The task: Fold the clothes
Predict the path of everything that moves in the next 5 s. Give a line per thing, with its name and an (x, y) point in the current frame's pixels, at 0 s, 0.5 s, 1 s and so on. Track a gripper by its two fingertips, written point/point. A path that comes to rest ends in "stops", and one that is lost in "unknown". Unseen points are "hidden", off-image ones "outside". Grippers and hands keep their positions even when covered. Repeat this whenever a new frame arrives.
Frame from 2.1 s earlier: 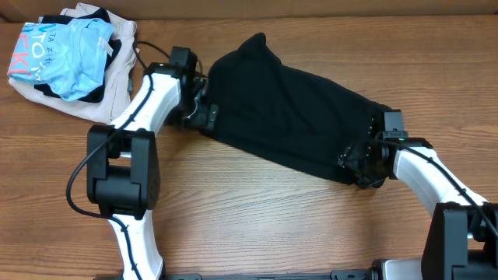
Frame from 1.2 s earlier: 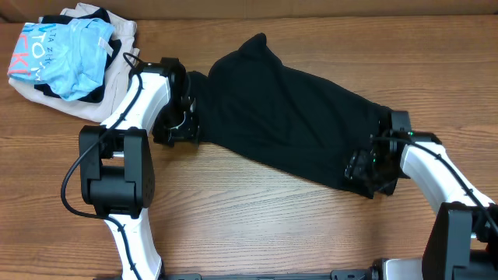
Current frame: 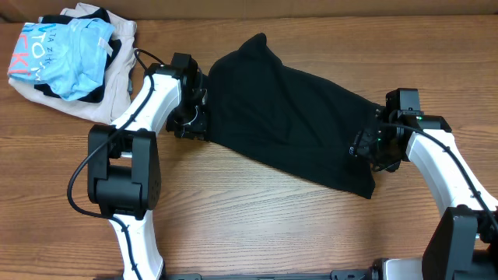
robot's left gripper: (195, 137)/(204, 137) (202, 134)/(202, 134) (206, 104)/(206, 104) (222, 73)/(222, 73) (217, 92)/(235, 95) (197, 96)/(216, 96) stops
robot's right gripper: (351, 150)/(373, 160) (351, 150)/(373, 160) (351, 149)/(373, 159) (351, 147)/(373, 157) (352, 141)/(373, 150) (354, 136)/(370, 141) (353, 140)/(368, 144) (358, 144)/(359, 145) (352, 144)/(364, 148) (354, 147)/(361, 150) (349, 149)/(365, 155)

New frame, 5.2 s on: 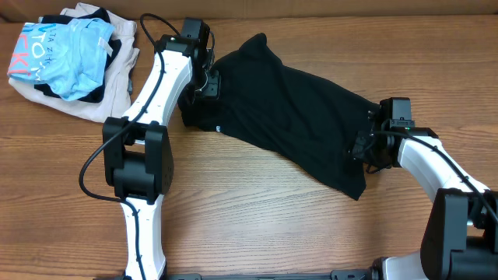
black shirt: (280, 114) (280, 113) (280, 111) (280, 111) (280, 111) (280, 111) (281, 111) (282, 111) (282, 113) (279, 114) (274, 124)
robot's left gripper: (196, 96)/(216, 96) (196, 96)/(216, 96) (195, 94)/(215, 94) (149, 79)/(188, 76) (158, 117)/(193, 115) (185, 125)/(208, 123) (192, 131)/(199, 130) (181, 117)/(181, 117) (176, 115)/(176, 115) (170, 122)/(170, 122) (170, 158)/(170, 158)
robot's right gripper: (350, 149)/(364, 155) (359, 148)/(360, 148) (375, 126)/(375, 126) (356, 119)/(388, 136) (344, 144)/(374, 159) (345, 149)/(370, 161) (348, 156)/(368, 167) (347, 168)/(366, 178) (350, 179)/(351, 179) (352, 174)/(352, 174) (368, 174)/(368, 174)

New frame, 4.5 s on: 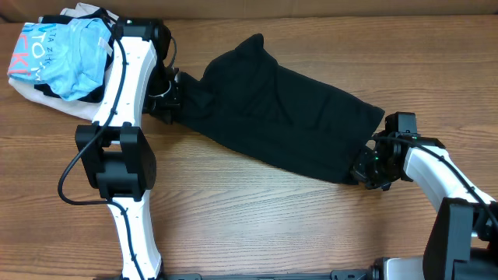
black shirt: (279, 114) (273, 125) (268, 137) stops
robot's left gripper: (170, 123)/(170, 123) (169, 160)/(170, 160) (172, 187)/(173, 187) (164, 187)/(196, 184) (172, 75)/(211, 78) (212, 44)/(243, 54) (232, 58)/(259, 69) (235, 64)/(251, 71) (237, 66)/(238, 66) (222, 66)/(222, 66) (208, 87)/(208, 87)
robot's right gripper: (352, 174)/(352, 174) (368, 174)/(368, 174) (367, 188)/(368, 188) (366, 177)/(389, 196) (381, 111)/(411, 123) (375, 107)/(405, 119) (376, 107)/(405, 118) (377, 101)/(406, 112) (380, 99)/(404, 108) (373, 97)/(392, 105) (357, 93)/(374, 99)

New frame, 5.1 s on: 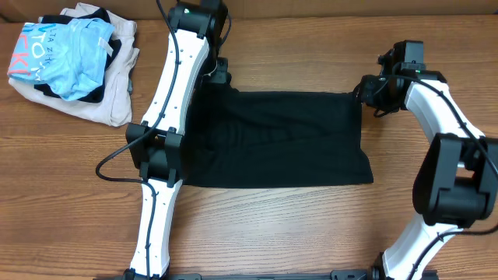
black shirt: (265, 137) (263, 138) (261, 138) (256, 136) (251, 135) (252, 146) (251, 148) (274, 145) (297, 142) (303, 142) (303, 142)
robot's left gripper: (208, 90)/(208, 90) (205, 96)/(205, 96) (201, 95)/(202, 95) (198, 95)/(198, 95) (184, 80)/(184, 80) (183, 142)/(183, 142) (161, 148)/(198, 149) (151, 92)/(193, 91) (143, 74)/(189, 72) stops
robot's right gripper: (356, 94)/(372, 100) (351, 92)/(360, 95) (354, 95)/(355, 95) (354, 99)/(354, 99) (372, 105)/(373, 105) (367, 138)/(374, 141) (349, 137)/(372, 147) (341, 142)/(341, 142) (405, 135)/(405, 135) (403, 126)/(403, 127) (400, 128)/(401, 128)

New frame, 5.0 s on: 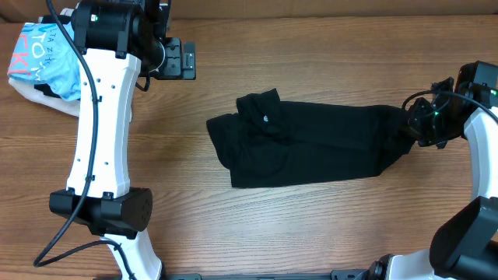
black shirt: (303, 142) (291, 143) (283, 143) (283, 143) (283, 143) (280, 144) (250, 143) (240, 146) (254, 151) stops
robot's left gripper: (143, 72)/(189, 70) (144, 72)/(189, 70) (144, 71)/(189, 69) (169, 94)/(208, 94) (200, 129)/(230, 129) (225, 146)/(235, 147) (189, 134)/(189, 134) (246, 134)/(246, 134) (267, 162)/(294, 186) (281, 95)/(318, 120) (196, 54)/(242, 62)
robot's right gripper: (400, 128)/(401, 128) (357, 126)/(357, 126) (284, 135)/(299, 136) (313, 105)/(347, 115) (328, 104)/(363, 116) (329, 104)/(362, 116) (326, 110)/(358, 121) (343, 101)/(374, 116) (396, 66)/(424, 89) (381, 69)/(412, 87) (267, 120)/(301, 109)

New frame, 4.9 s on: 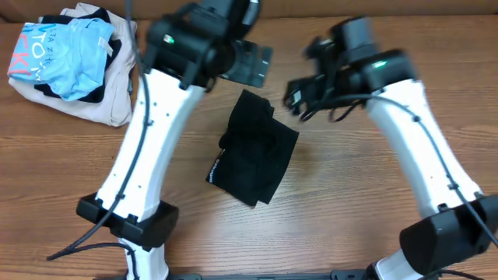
black shirt: (254, 151) (254, 151) (261, 155) (268, 159) (269, 159) (269, 159) (265, 155) (249, 138) hidden hidden hidden
robot's left gripper: (211, 55)/(257, 65) (168, 53)/(215, 56) (169, 58)/(215, 61) (178, 75)/(220, 80) (239, 117)/(271, 139) (268, 163)/(287, 195) (261, 163)/(276, 194) (236, 146)/(250, 159) (217, 139)/(219, 140) (159, 46)/(161, 47) (46, 2)/(49, 3)
robot's right gripper: (283, 106)/(317, 99) (258, 134)/(277, 124) (308, 152)/(308, 152) (307, 166)/(323, 168) (351, 91)/(378, 104) (376, 88)/(403, 107) stops

